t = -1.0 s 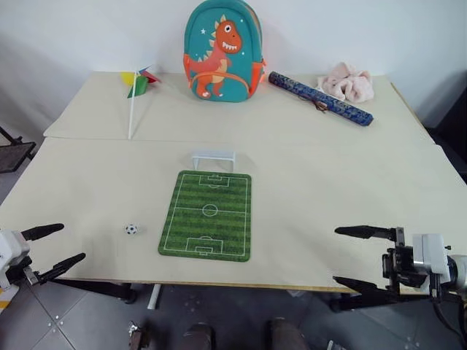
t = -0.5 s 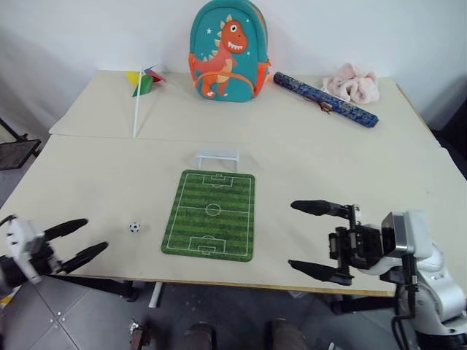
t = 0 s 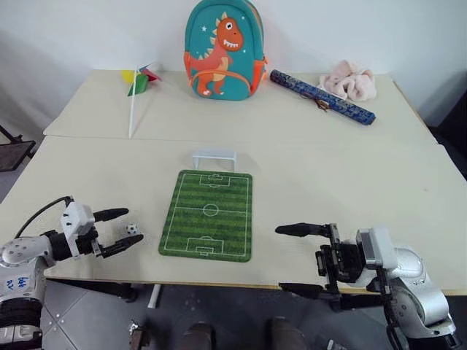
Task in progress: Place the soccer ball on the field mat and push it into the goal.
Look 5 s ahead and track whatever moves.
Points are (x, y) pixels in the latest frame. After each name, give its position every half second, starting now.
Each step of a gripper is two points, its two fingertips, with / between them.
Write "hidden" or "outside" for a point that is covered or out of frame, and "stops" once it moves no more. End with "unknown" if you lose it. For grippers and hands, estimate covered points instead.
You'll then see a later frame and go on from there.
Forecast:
small soccer ball: (132, 228) (145, 226) (178, 220) (208, 236) (211, 243) (210, 245) (209, 246) (215, 244) (212, 238) (207, 199) (198, 163)
left gripper: (129, 211)/(144, 236) (148, 214)/(155, 231) (185, 214)/(186, 228) (214, 231)/(214, 244) (219, 237)/(217, 257) (219, 236)/(216, 260) (192, 224)/(190, 252) (204, 276)/(204, 283) (218, 253)/(219, 259) (212, 218)/(213, 222) (182, 233)/(183, 238)
right gripper: (275, 230)/(278, 284) (295, 228)/(295, 279) (328, 234)/(325, 280) (328, 245)/(327, 292) (308, 239)/(307, 286) (295, 229)/(293, 276) (291, 226)/(288, 273) (298, 219)/(292, 262) (303, 225)/(294, 266) (316, 214)/(296, 246) (321, 211)/(298, 241)

